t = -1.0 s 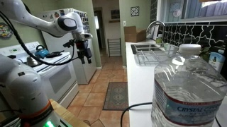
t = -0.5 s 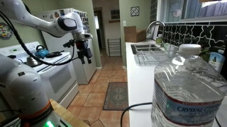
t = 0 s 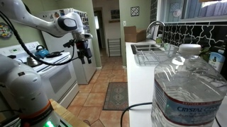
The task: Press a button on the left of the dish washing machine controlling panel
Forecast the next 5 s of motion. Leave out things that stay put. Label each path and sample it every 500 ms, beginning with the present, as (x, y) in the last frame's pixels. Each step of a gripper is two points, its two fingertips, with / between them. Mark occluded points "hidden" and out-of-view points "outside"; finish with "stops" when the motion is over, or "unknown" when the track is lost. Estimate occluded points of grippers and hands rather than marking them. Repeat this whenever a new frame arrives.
gripper: (90, 63)/(84, 64) (91, 63)/(85, 64) (93, 63)/(87, 67) (99, 67)/(93, 72) (107, 71)/(101, 76) (112, 74)/(106, 79) (113, 75)/(107, 80) (114, 75)/(108, 79) (116, 76)/(112, 79) (120, 78)/(120, 78) (124, 77)/(124, 77)

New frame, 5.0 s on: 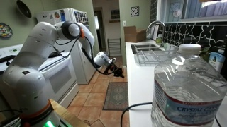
gripper: (124, 77)/(124, 77) (125, 78)/(125, 78) (127, 79)/(127, 79) (128, 79)/(128, 79) (129, 79)/(129, 79) (129, 79)/(129, 79) (129, 79)/(129, 79) (128, 79)/(128, 79) (123, 77)/(123, 77) (120, 73)/(116, 75) (118, 70)/(110, 72)

